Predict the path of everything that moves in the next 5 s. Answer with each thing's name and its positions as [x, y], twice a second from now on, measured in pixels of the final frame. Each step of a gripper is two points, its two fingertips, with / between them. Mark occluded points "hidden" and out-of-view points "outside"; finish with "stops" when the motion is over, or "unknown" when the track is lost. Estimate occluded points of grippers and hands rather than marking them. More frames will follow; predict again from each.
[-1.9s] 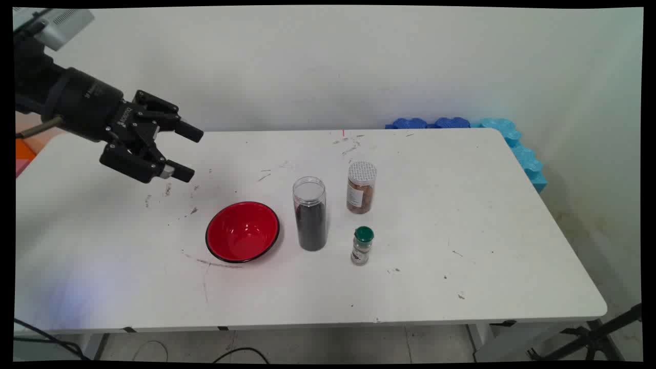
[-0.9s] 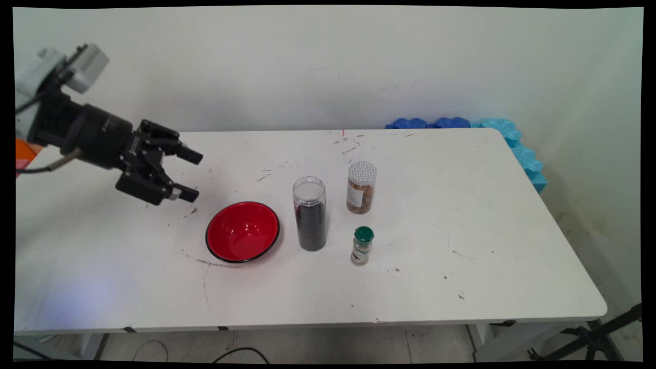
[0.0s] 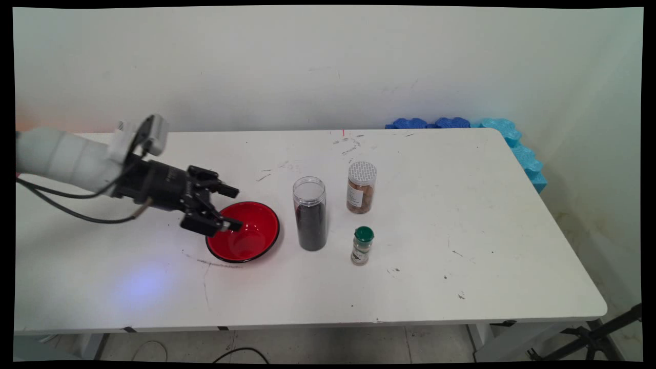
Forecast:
tall clear jar of black grains: [311, 214] [311, 214] [311, 214] [311, 214] [311, 214] [311, 214] [311, 213] [307, 206] [285, 195] [246, 185] [193, 194]
black robot gripper: [241, 227]/[238, 193] [270, 230]/[265, 198] [290, 233]/[284, 202] [305, 236]/[301, 204] [312, 231]/[308, 200] [318, 226]/[313, 195] [322, 219]/[317, 193] [318, 209]/[314, 187] [296, 197]/[294, 175] [257, 187]/[257, 164] [203, 199]/[206, 171]

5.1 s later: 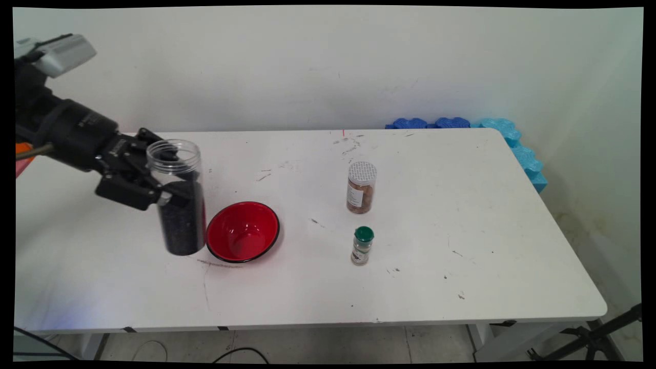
tall clear jar of black grains: [179, 197] [172, 206] [174, 215] [179, 229] [181, 244] [189, 253] [201, 253] [214, 252] [226, 247] [238, 241] [247, 236]
black robot gripper: [189, 202]/[193, 173] [181, 211]/[186, 182] [182, 216]/[187, 191] [192, 224]/[193, 208] [198, 233]/[195, 225] [208, 236]/[195, 238] [220, 233]/[199, 243] [231, 228]/[208, 245] [240, 221]/[215, 243] [248, 214]/[221, 240] [255, 209]/[226, 238]

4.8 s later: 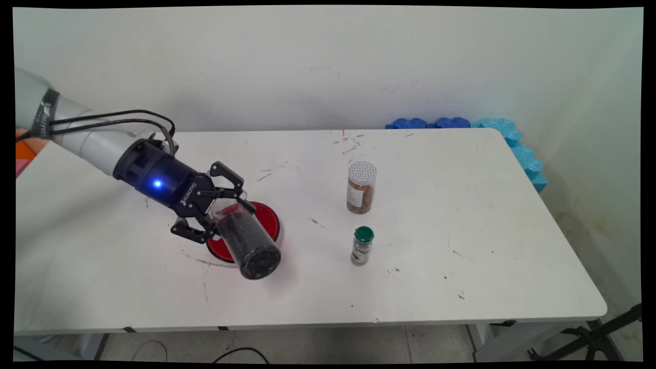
tall clear jar of black grains: [245, 238] [251, 233] [258, 228] [261, 224] [261, 224] [254, 232] [245, 240] [244, 231] [243, 222] [245, 212] [254, 198]
black robot gripper: [253, 210]/[224, 239] [258, 206]/[229, 237] [263, 203]/[234, 234] [266, 200]/[236, 232] [266, 201]/[236, 232] [262, 205]/[232, 235] [256, 209]/[229, 235] [257, 204]/[233, 225] [258, 201]/[239, 213] [260, 194]/[248, 197] [268, 184]/[263, 177]

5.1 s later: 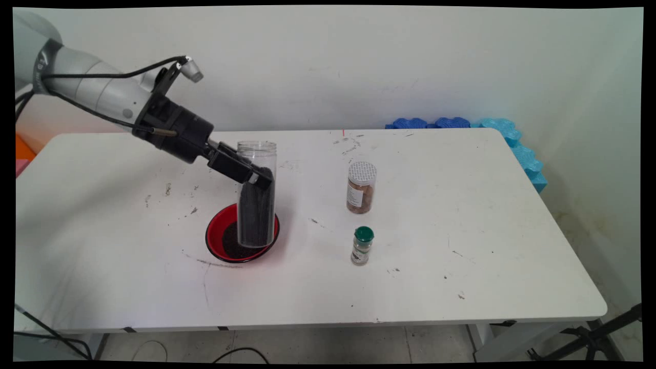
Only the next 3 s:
tall clear jar of black grains: [256, 195] [269, 173] [279, 157] [287, 151] [291, 169] [301, 186] [311, 200]
black robot gripper: [270, 181]/[266, 172] [279, 172]/[280, 155] [289, 163]/[292, 139] [295, 160]/[297, 133] [301, 178]/[302, 150] [309, 196]/[310, 168] [321, 208]/[320, 182]

